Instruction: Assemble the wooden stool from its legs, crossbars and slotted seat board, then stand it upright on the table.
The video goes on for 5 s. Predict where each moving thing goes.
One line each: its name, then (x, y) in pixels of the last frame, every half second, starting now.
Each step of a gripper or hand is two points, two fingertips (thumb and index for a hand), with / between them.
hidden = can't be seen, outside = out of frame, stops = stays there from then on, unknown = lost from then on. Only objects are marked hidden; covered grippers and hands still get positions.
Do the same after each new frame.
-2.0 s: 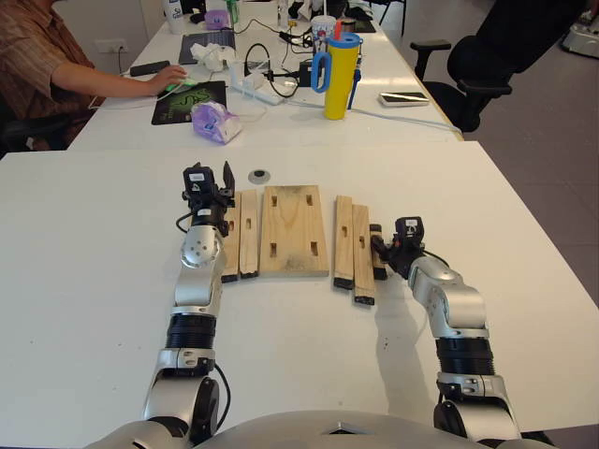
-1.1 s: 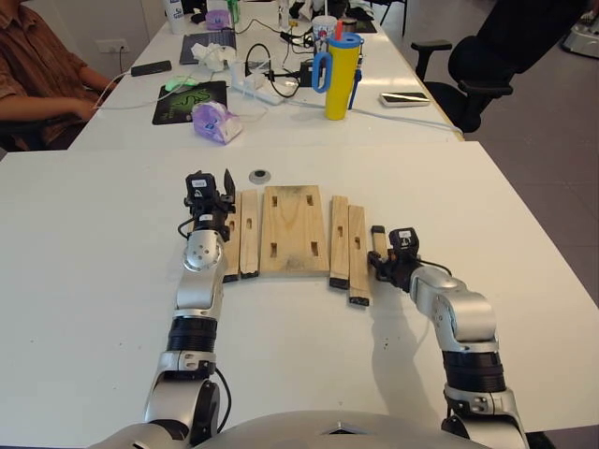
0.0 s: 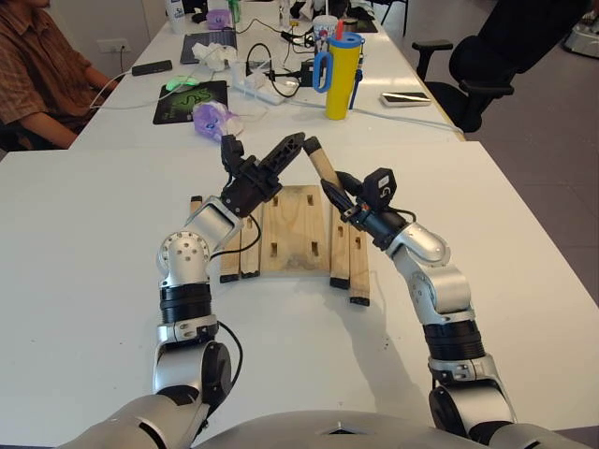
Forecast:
short wooden crossbar with black ends: (325, 170) (319, 172) (317, 177) (316, 176) (222, 181) (226, 192) (230, 203) (234, 206) (238, 204) (242, 207) (244, 205)
left gripper: (299, 134)/(305, 133) (302, 136)/(308, 133) (304, 141)/(308, 141) (299, 138)/(304, 139) (196, 147)/(203, 150) (200, 161)/(208, 164) (205, 175)/(212, 178) (212, 176)/(219, 179) (224, 175)/(231, 177) (231, 182)/(238, 184) (237, 181)/(244, 182)
right gripper: (321, 180)/(337, 171) (313, 181)/(328, 170) (311, 186)/(327, 175) (306, 194)/(330, 181) (333, 213)/(358, 198) (327, 210)/(351, 195) (321, 207)/(345, 191) (317, 206)/(340, 190) (313, 210)/(335, 194) (308, 219)/(330, 201) (306, 221)/(328, 203)
human hand on the right: outside outside (146, 63)/(159, 60) (150, 65)/(162, 65) (149, 65)/(160, 67) (150, 65)/(160, 68) (151, 65)/(161, 69) (150, 63)/(159, 67) (148, 66)/(157, 69) stops

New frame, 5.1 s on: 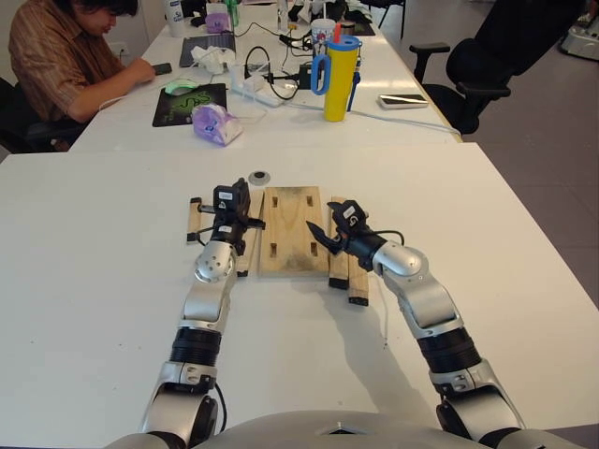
short wooden crossbar with black ends: (244, 204) (242, 203) (241, 201) (242, 202) (242, 201) (241, 201) (241, 202) (244, 157) (285, 110) (298, 103) (307, 108)
slotted wooden leg: (250, 233) (248, 232) (247, 232) (248, 232) (247, 232) (247, 232) (248, 231) (261, 187) (327, 148) (346, 145) (353, 152)
left gripper: (239, 180)/(245, 181) (226, 167)/(242, 167) (213, 153)/(239, 153) (216, 118)/(245, 119) (226, 134)/(252, 135) (226, 154)/(246, 154) (233, 190)/(243, 191) (231, 141)/(242, 140) (271, 92)/(281, 88) (285, 83)/(294, 78) (289, 82)/(298, 77)
right gripper: (306, 221)/(328, 203) (305, 221)/(326, 204) (303, 222)/(325, 205) (301, 222)/(323, 205) (300, 222)/(321, 205) (300, 224)/(321, 208) (300, 226)/(322, 210) (325, 189)/(346, 176) (358, 150)/(374, 128) (365, 123)/(394, 98) (366, 115)/(388, 98)

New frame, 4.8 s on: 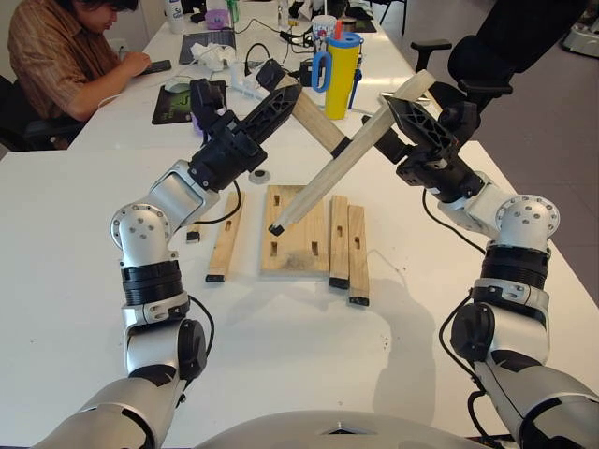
short wooden crossbar with black ends: (304, 109) (310, 106) (348, 115) (324, 156) (305, 183) (301, 185) (299, 195) (292, 213) (287, 211) (273, 213) (267, 215)
slotted wooden leg: (351, 152) (355, 151) (390, 156) (367, 179) (349, 195) (345, 195) (344, 201) (336, 213) (330, 211) (317, 213) (312, 216)
slotted wooden seat board: (295, 229) (295, 229) (295, 229) (296, 229) (295, 229) (294, 230) (293, 230) (293, 228) (291, 224) (283, 227) (280, 228)
left gripper: (292, 89)/(301, 84) (283, 71)/(292, 67) (267, 177)/(280, 182) (283, 245)/(294, 263) (285, 256)/(292, 281) (284, 256)/(290, 282) (284, 257)/(291, 281) (284, 256)/(293, 280) (283, 251)/(293, 273) (271, 252)/(281, 274) (265, 253)/(275, 276)
right gripper: (363, 117)/(387, 97) (371, 112)/(389, 100) (408, 120)/(422, 113) (377, 144)/(380, 149) (352, 161)/(352, 172) (346, 161)/(345, 175) (342, 171)/(341, 188) (324, 191)/(326, 214) (351, 198)/(349, 226) (321, 238)/(338, 239) (318, 253)/(340, 250)

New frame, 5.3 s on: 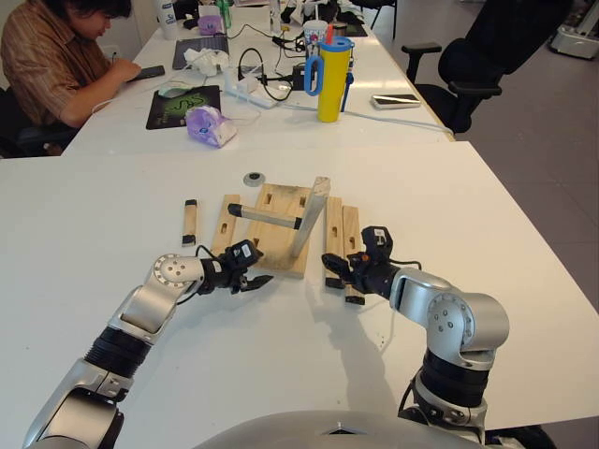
short wooden crossbar with black ends: (265, 216) (266, 216) (273, 216) (283, 217) (294, 218) (299, 213) stops
slotted wooden leg: (310, 218) (311, 218) (317, 219) (327, 219) (338, 217) (343, 209) stops
slotted wooden leg: (334, 241) (334, 242) (336, 245) (337, 246) (340, 244) (343, 210) (379, 117) (357, 135) (318, 184) (281, 204) (245, 205)
slotted wooden leg: (353, 254) (355, 255) (362, 256) (365, 257) (370, 256) stops
slotted wooden seat board: (279, 229) (280, 230) (285, 231) (292, 232) (299, 232) (299, 226) stops
left gripper: (263, 254)/(273, 277) (264, 254)/(275, 277) (270, 255)/(284, 275) (280, 256)/(293, 275) (290, 256)/(303, 276) (294, 254)/(307, 271) (293, 242)/(308, 261) (285, 210)/(298, 221) (277, 174)/(286, 176) (254, 163)/(262, 162) (221, 169)/(230, 171)
right gripper: (322, 256)/(345, 255) (319, 268)/(342, 266) (324, 273)/(348, 271) (326, 268)/(348, 265) (331, 259)/(349, 257) (337, 235)/(354, 232) (369, 148)/(391, 151) (363, 172)/(380, 167) (346, 228)/(355, 211) (326, 251)/(336, 232) (304, 251)/(320, 237)
human hand on the right: (131, 67)/(140, 70) (137, 69)/(148, 72) (149, 72)/(160, 75) (158, 77)/(169, 80) (157, 77)/(169, 80) (158, 73)/(171, 74) (156, 65)/(169, 65) (151, 62)/(163, 63) (145, 62)/(156, 63) (146, 62)/(157, 64) (151, 63)/(163, 64)

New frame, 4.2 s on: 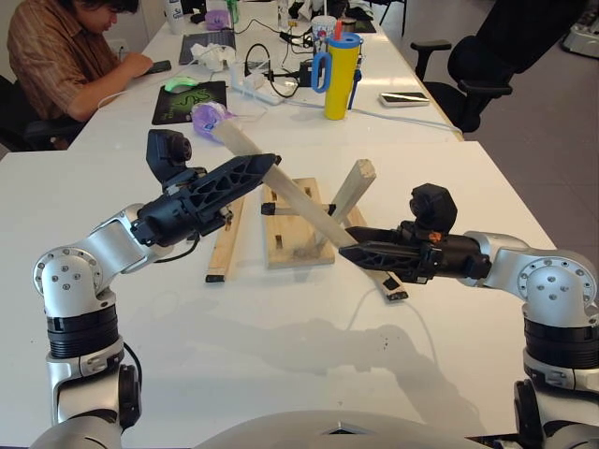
slotted wooden leg: (302, 204) (267, 205) (231, 205) (206, 206) (222, 207) (239, 208) (253, 205) (250, 208) (249, 207) (253, 202) (261, 201)
left gripper: (273, 160)/(281, 157) (241, 165)/(249, 166) (208, 171)/(217, 174) (187, 175)/(196, 182) (207, 178)/(216, 189) (228, 181)/(236, 196) (250, 177)/(257, 197) (245, 183)/(250, 203) (244, 184)/(246, 204) (257, 179)/(256, 198) (267, 175)/(268, 194)
right gripper: (339, 251)/(345, 229) (317, 251)/(329, 234) (295, 251)/(313, 239) (277, 251)/(301, 242) (279, 253)/(303, 242) (280, 256)/(305, 242) (278, 261)/(301, 245) (275, 264)/(299, 248) (272, 263)/(295, 248) (262, 261)/(285, 246) (265, 241)/(286, 229)
human hand on the right: (143, 62)/(153, 64) (148, 62)/(159, 64) (153, 63)/(166, 64) (157, 64)/(170, 65) (154, 65)/(166, 68) (151, 67)/(162, 71) (154, 68)/(164, 72) (157, 71)/(167, 75) (155, 70)/(166, 75) stops

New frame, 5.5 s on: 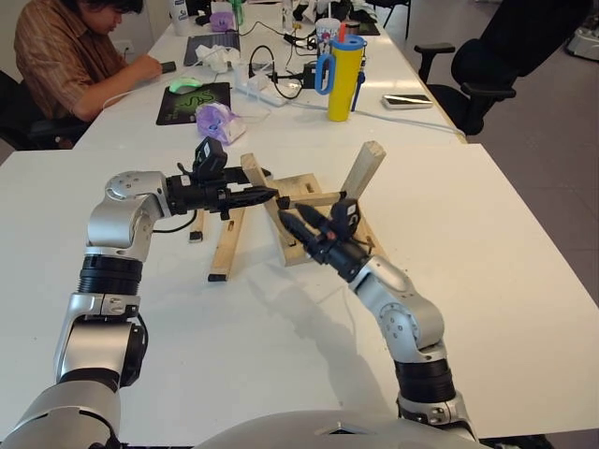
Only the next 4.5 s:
short wooden crossbar with black ends: (312, 200) (314, 202) (318, 203) (322, 203) (324, 200) (314, 202) (313, 202) (313, 203) (319, 207) (317, 209)
slotted wooden leg: (269, 201) (271, 201) (274, 200) (278, 199) (283, 201) (271, 198) (269, 198) (269, 199) (275, 205) (274, 206)
left gripper: (271, 173)/(279, 192) (274, 174)/(280, 193) (278, 175)/(284, 194) (284, 174)/(287, 194) (286, 174)/(295, 193) (275, 174)/(279, 194) (248, 175)/(258, 200) (241, 84)/(256, 90) (278, 95)/(308, 108) (277, 97)/(311, 108)
right gripper: (279, 211)/(297, 205) (294, 184)/(301, 181) (326, 188)/(331, 186) (297, 245)/(302, 243) (305, 245)/(311, 243) (309, 235)/(314, 233) (303, 237)/(310, 235) stops
human hand on the right: (153, 64)/(163, 68) (154, 64)/(165, 68) (154, 64)/(164, 69) (151, 67)/(161, 72) (154, 70)/(166, 74) (145, 65)/(155, 69) (144, 65)/(154, 70) (144, 65)/(155, 69) (150, 71)/(160, 76) (149, 74)/(159, 80)

